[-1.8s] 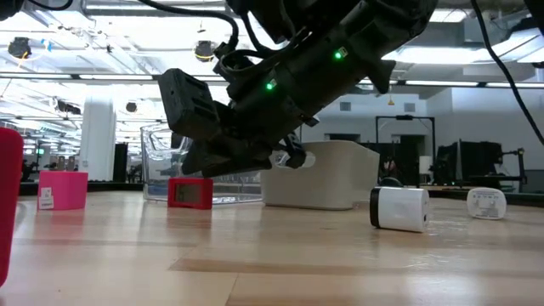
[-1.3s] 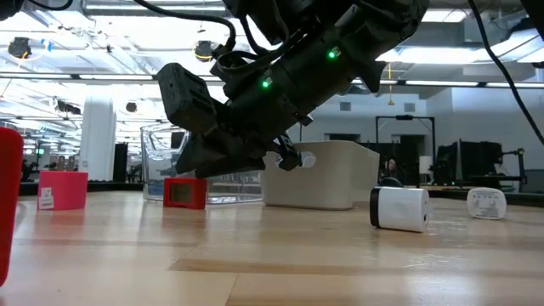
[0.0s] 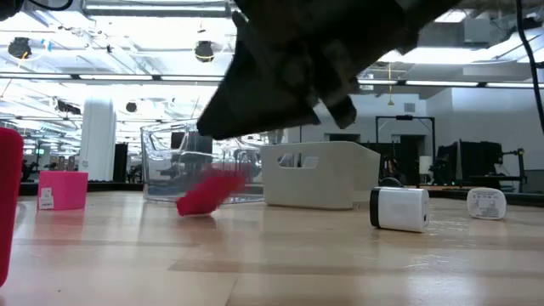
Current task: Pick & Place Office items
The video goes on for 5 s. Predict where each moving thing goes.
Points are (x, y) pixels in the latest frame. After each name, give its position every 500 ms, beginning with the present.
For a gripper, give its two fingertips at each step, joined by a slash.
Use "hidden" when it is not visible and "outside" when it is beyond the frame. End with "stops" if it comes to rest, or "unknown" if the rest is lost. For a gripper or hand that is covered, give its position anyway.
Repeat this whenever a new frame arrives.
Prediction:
red digital timer: (210, 193) (215, 201) (220, 208) (220, 208) (220, 208) (221, 208) (236, 178) (277, 113) (330, 101) (330, 107) (331, 113)
robot's right gripper: (209, 129)/(219, 132) (203, 121)/(229, 123) (214, 180)/(255, 182) (216, 201)/(255, 203) (220, 207)/(252, 210) (232, 210)/(251, 211) (241, 203)/(261, 206) (316, 111)/(327, 105) (338, 100)/(346, 89) (341, 55)/(349, 51) (338, 111)/(346, 113)

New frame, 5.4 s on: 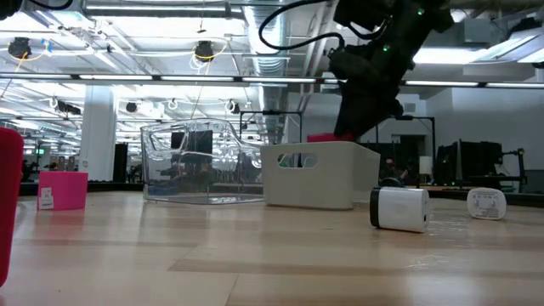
beige plastic bin: (320, 175) (320, 175) (320, 175) (320, 175) (317, 175) (313, 175) (309, 174) (309, 174) (308, 174) (303, 174) (301, 173)
robot's right gripper: (337, 137)/(346, 141) (331, 134)/(344, 140) (351, 140)/(352, 140) (355, 150)/(355, 150) (354, 151)/(354, 151) (350, 182)/(350, 182) (349, 174)/(349, 174) (350, 172)/(350, 172) (342, 170)/(342, 170) (330, 164)/(330, 164) (343, 138)/(343, 138)

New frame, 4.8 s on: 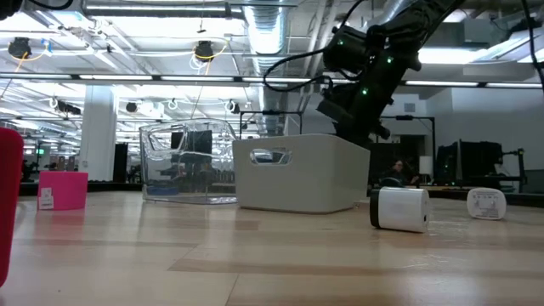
robot's left gripper: outside outside outside outside outside (202, 49)/(210, 49) (160, 115)/(165, 116) (147, 134)/(147, 135) (158, 158)/(147, 161) (160, 176)/(147, 178) (168, 186)/(155, 189)
robot's right gripper: (335, 161)/(335, 161) (372, 108)/(372, 108) (393, 35)/(393, 35) outside outside outside outside outside outside outside outside

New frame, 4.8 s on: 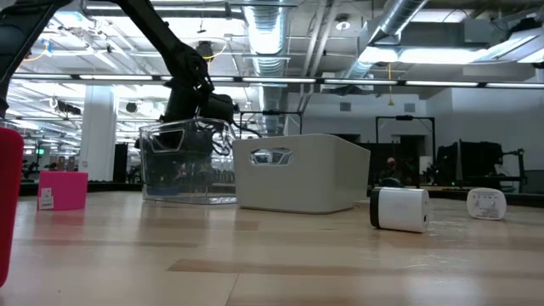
blue rectangular device: (162, 190) (162, 190) (162, 179) (162, 151) (164, 94) (230, 49) (295, 70) (309, 103) (311, 133) (314, 135) hidden
robot's left gripper: (167, 185)/(153, 188) (169, 191)/(156, 193) (164, 193)/(158, 194) (164, 164)/(159, 165) (170, 93)/(165, 89) (218, 45)/(206, 34) (321, 69)/(327, 59) (308, 103)/(318, 95) (306, 138)/(317, 134) (308, 133)/(319, 128) (307, 127)/(322, 121)

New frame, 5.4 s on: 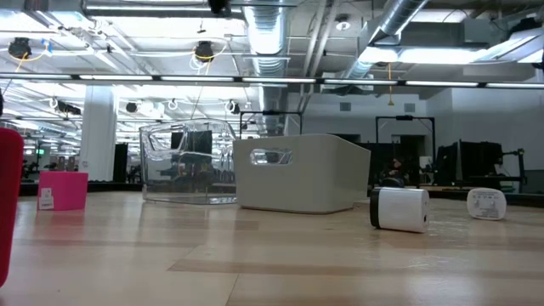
pink wall charger: (63, 190) (63, 190) (63, 190) (63, 190) (72, 190) (86, 191) (67, 195) (67, 195) (65, 194) (113, 92) (206, 44)
robot's left gripper: outside outside (129, 64)/(122, 45) (80, 92)/(83, 91) (41, 167)/(53, 170) (52, 177)/(59, 175) (56, 176)/(38, 169) (68, 199)/(76, 197) (64, 208)/(70, 209) (89, 149)/(87, 135) (226, 45)/(230, 29)

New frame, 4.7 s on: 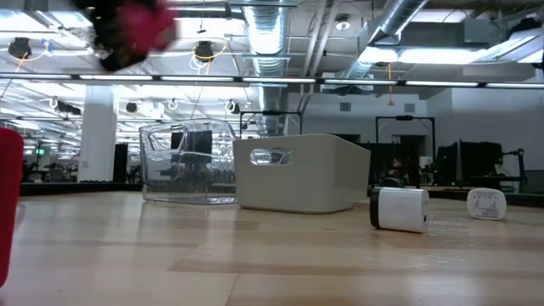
pink wall charger: (146, 25) (228, 61) (236, 116) (238, 150) (227, 153) (219, 171) (220, 188) stops
robot's left gripper: (163, 46)/(159, 17) (239, 73)/(246, 62) (250, 143)/(259, 141) (236, 155)/(245, 154) (229, 159)/(238, 158) (212, 168)/(221, 168) (226, 146)/(237, 138) (175, 11)/outside (70, 61)/outside outside outside

